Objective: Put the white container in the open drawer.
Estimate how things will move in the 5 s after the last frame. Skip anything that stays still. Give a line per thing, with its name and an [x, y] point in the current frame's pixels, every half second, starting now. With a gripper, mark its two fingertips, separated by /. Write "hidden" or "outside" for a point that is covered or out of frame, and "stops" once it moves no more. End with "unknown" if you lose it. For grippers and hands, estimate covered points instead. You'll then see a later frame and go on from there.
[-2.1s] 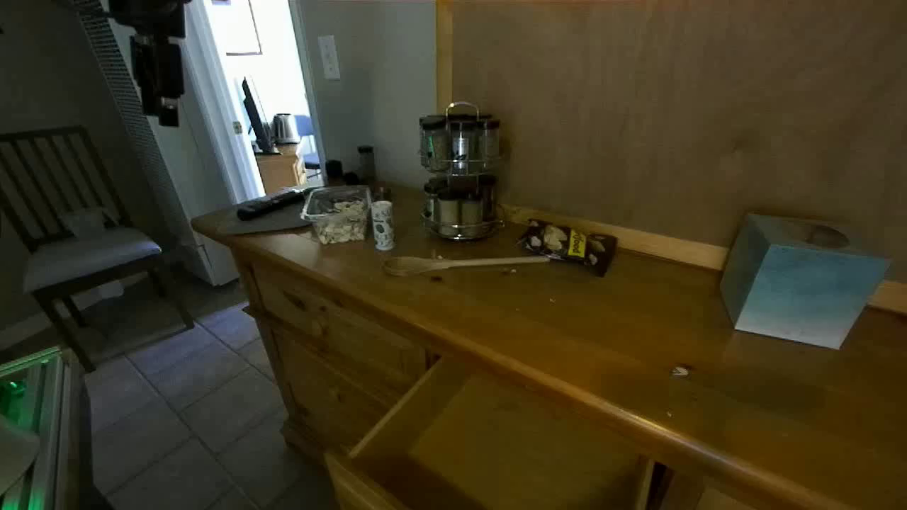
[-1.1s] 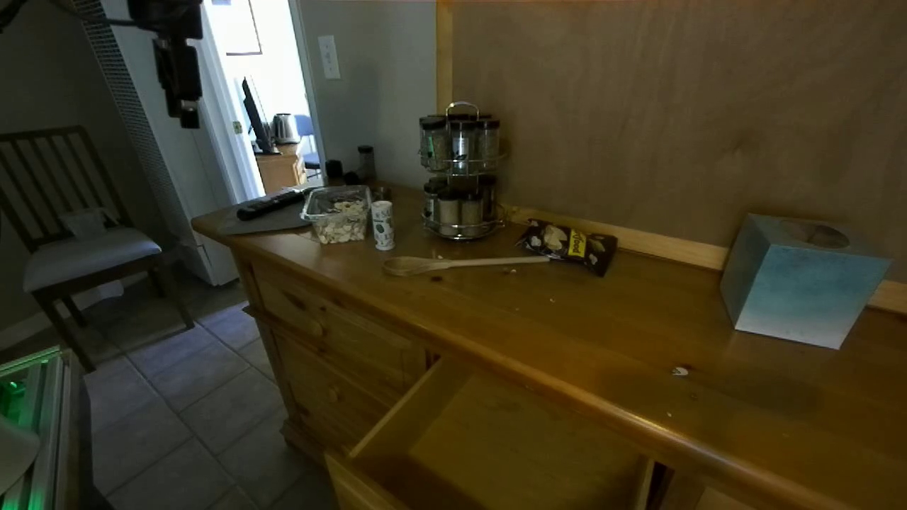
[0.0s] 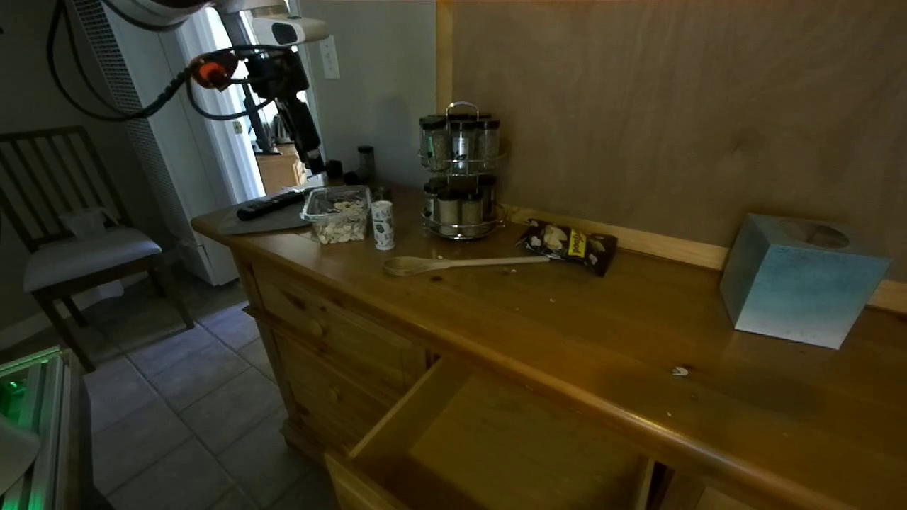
white salt shaker: [383, 225] [383, 225] [383, 225] [383, 225] [383, 225] [384, 216] [385, 199] [387, 183] [403, 203] [426, 246] [431, 302]
gripper: [319, 171]/[308, 161] [343, 199]/[333, 185] [359, 217]/[350, 201] [367, 222]/[359, 205] [377, 216]/[370, 200] [385, 218]/[380, 204] [387, 220]/[384, 212] [388, 181]/[389, 175] [405, 148]/[413, 140] [422, 221]/[436, 206] [424, 328]/[441, 304]

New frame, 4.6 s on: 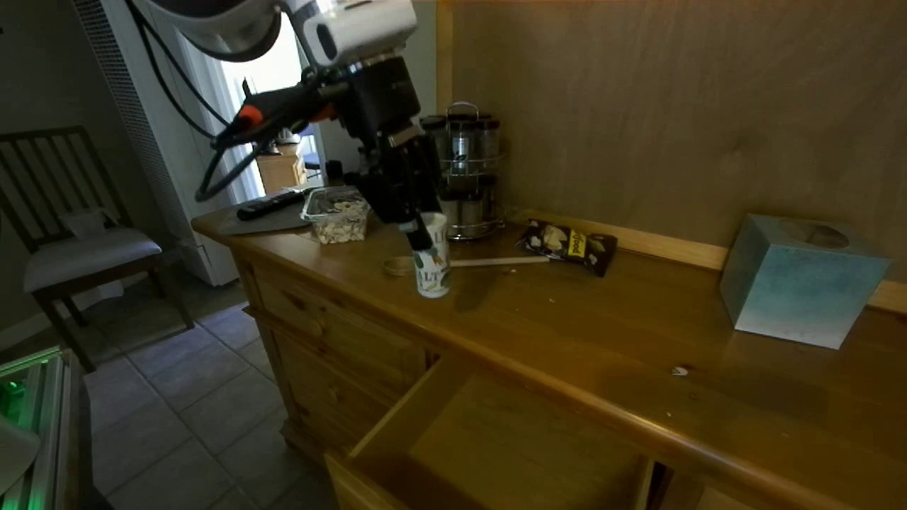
white salt shaker: [431, 255] [431, 313] [431, 360] [431, 400] [438, 443] [451, 473] [464, 475] stops
gripper: [425, 244]/[439, 227] [424, 331]/[441, 308] [424, 333]/[441, 310] [420, 396]/[436, 369] [440, 452]/[446, 422] [453, 476]/[451, 449] [473, 474]/[466, 449] [480, 488]/[470, 453] [481, 486]/[465, 434] [460, 452]/[449, 399] [388, 345]/[385, 306]

